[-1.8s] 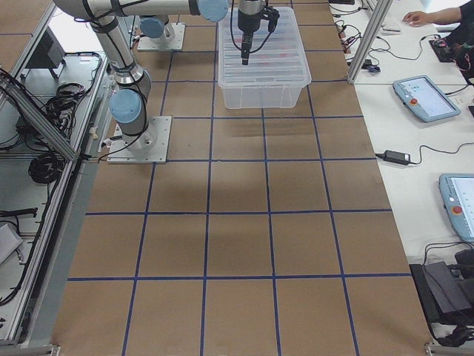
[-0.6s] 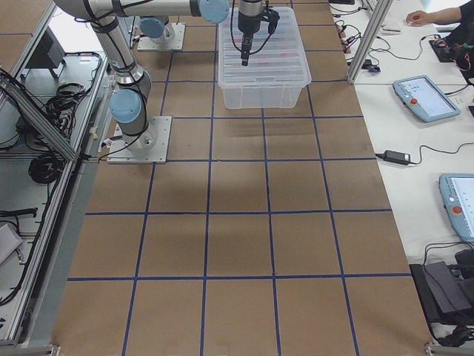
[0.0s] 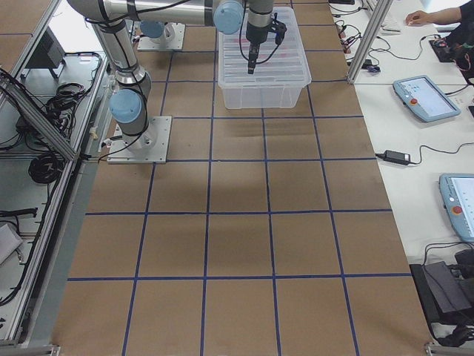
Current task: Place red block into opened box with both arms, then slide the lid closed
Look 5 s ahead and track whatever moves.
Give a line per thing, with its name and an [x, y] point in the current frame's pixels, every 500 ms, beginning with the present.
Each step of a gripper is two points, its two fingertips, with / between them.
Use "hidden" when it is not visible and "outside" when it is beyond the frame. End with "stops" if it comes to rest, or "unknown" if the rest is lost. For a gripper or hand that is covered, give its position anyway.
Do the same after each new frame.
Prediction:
clear plastic box lid: [261, 44] [261, 44] [261, 44] [262, 46] [262, 49] [263, 51] [263, 57] [264, 65] [263, 71] [263, 75] [263, 78]
robot's right gripper: [253, 59]/[250, 73] [262, 71]/[260, 85] [265, 77]/[263, 91] [265, 82]/[263, 96] [266, 84]/[263, 98] [267, 91]/[265, 106] [269, 100]/[268, 115] [268, 109]/[269, 126] [267, 118]/[270, 135] [268, 122]/[271, 139] [267, 125]/[270, 143]

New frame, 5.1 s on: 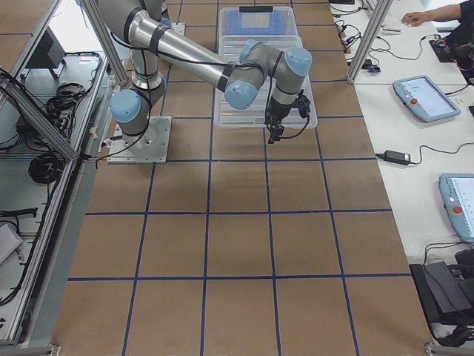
robot's left gripper: outside outside outside/[256, 3] [254, 5]/[251, 12] [253, 12]/[251, 20] [255, 15]/[252, 22] [255, 18]/[253, 20] [261, 4]/[260, 7] outside outside [266, 14]/[266, 17]
robot's right gripper: [267, 125]/[270, 143] [269, 121]/[272, 139] [267, 110]/[270, 127] [258, 92]/[261, 110] stops

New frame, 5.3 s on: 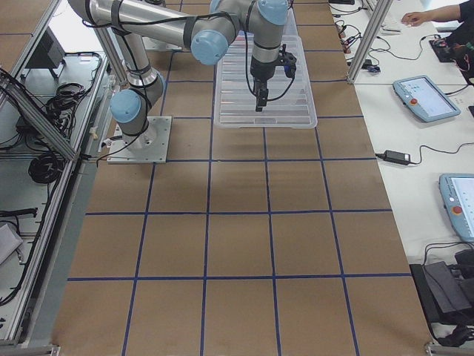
robot's left gripper: [264, 20]/[264, 24] [262, 29]/[262, 32] [258, 36]/[258, 40] [255, 40]/[255, 43] [259, 38]/[259, 43] [263, 25]/[263, 33] outside/[261, 6] outside stops
robot's right gripper: [256, 93]/[259, 111] [256, 93]/[258, 111] [256, 94]/[258, 111] [256, 94]/[259, 111] [256, 93]/[259, 111] [256, 94]/[259, 111] [256, 94]/[258, 112] [256, 99]/[258, 117] [256, 115]/[257, 133] [257, 129]/[257, 147] [261, 133]/[261, 151]

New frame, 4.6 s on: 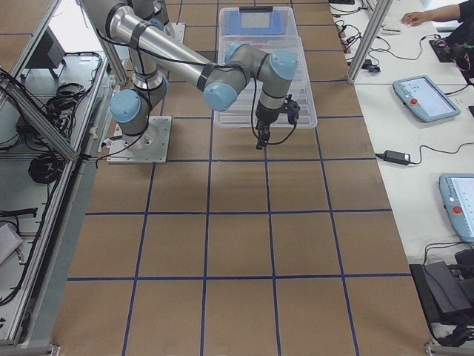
clear plastic box lid: [263, 79] [263, 79] [263, 78] [263, 76] [263, 69] [263, 63] [262, 58] [262, 52] [261, 48] stops
robot's right gripper: [258, 130]/[259, 148] [261, 132]/[261, 150] [261, 132]/[259, 149] [260, 128]/[259, 145] [262, 120]/[261, 136] [262, 110]/[262, 126] [262, 104]/[261, 119] [261, 99]/[260, 113] [260, 94]/[260, 107] [260, 90]/[260, 103] [260, 88]/[260, 102]

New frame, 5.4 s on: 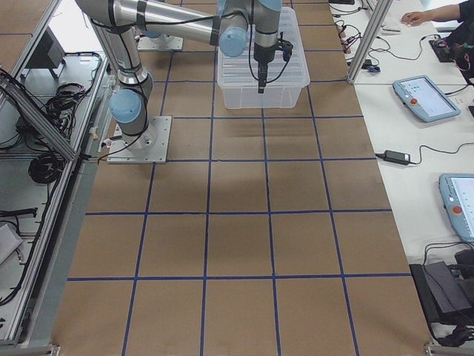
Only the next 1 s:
robot's right gripper: [261, 80]/[261, 93] [251, 67]/[249, 81] [241, 59]/[239, 74]

